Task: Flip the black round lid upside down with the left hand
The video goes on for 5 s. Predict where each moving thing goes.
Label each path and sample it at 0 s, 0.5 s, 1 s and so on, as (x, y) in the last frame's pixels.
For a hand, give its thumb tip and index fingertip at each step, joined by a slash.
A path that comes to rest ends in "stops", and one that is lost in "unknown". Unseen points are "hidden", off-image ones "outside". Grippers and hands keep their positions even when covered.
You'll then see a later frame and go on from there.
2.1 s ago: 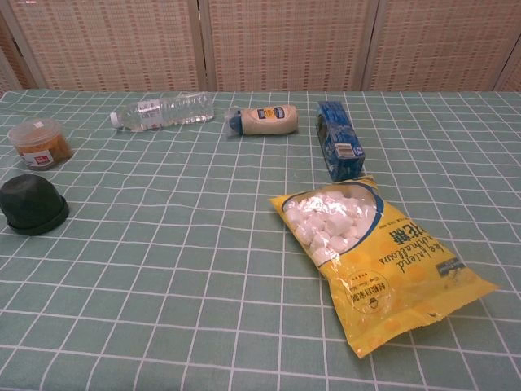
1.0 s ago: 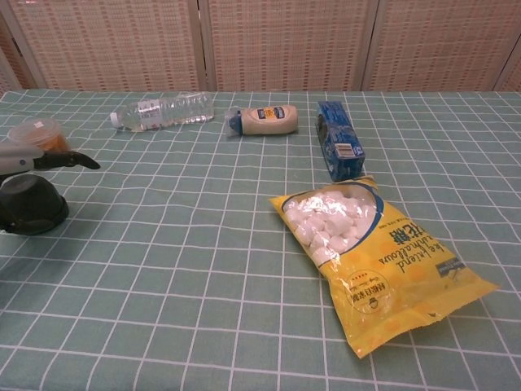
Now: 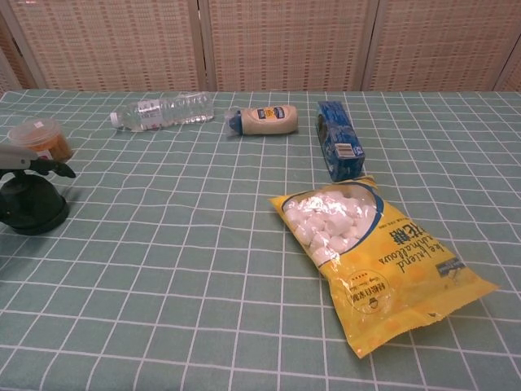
black dome-shaped dice cup lid: (31, 201) (31, 201) (31, 202) (30, 205) (31, 154) (34, 66) (41, 106) hidden hidden (34, 184) (32, 200)
black round dice tray: (38, 215) (38, 215) (38, 216) (38, 219) (46, 163) (58, 67) (64, 112) (36, 159) (11, 165) (38, 192) (42, 213)
left robot hand: (33, 222)/(75, 176) (27, 225)/(68, 180) (28, 222)/(62, 194) (28, 226)/(61, 196) (30, 167)/(59, 137) (34, 66)/(55, 36) (36, 112)/(64, 84) outside outside (24, 204)/(61, 170) (24, 221)/(61, 186)

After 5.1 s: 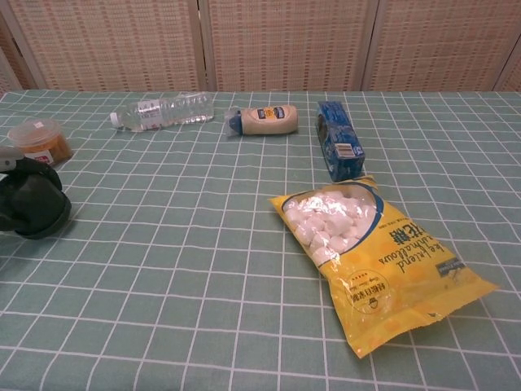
black dome-shaped dice cup lid: (32, 204) (25, 206) (23, 205) (27, 203) (29, 202) (32, 199) (32, 199) (32, 199) (35, 199) (41, 192) (17, 176)
black round dice tray: (42, 218) (34, 219) (32, 218) (36, 216) (38, 215) (41, 212) (41, 212) (41, 212) (43, 213) (50, 213) (52, 212)
left robot hand: (24, 225)/(61, 190) (16, 229)/(56, 190) (12, 230)/(59, 182) (15, 228)/(66, 175) (17, 226)/(68, 175) (19, 223)/(69, 174) (17, 219)/(66, 168) (14, 213)/(57, 165) (14, 215)/(50, 176) (21, 206)/(53, 166) outside

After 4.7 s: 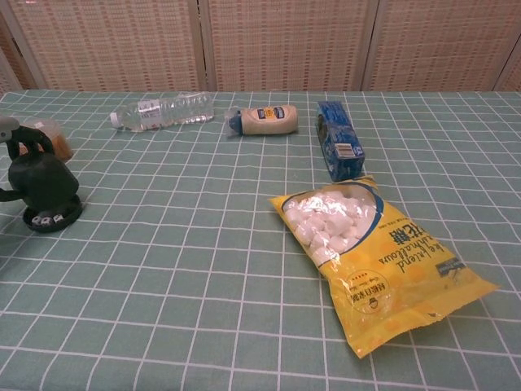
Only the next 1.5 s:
black dome-shaped dice cup lid: (42, 182) (0, 173) (0, 191) (0, 191)

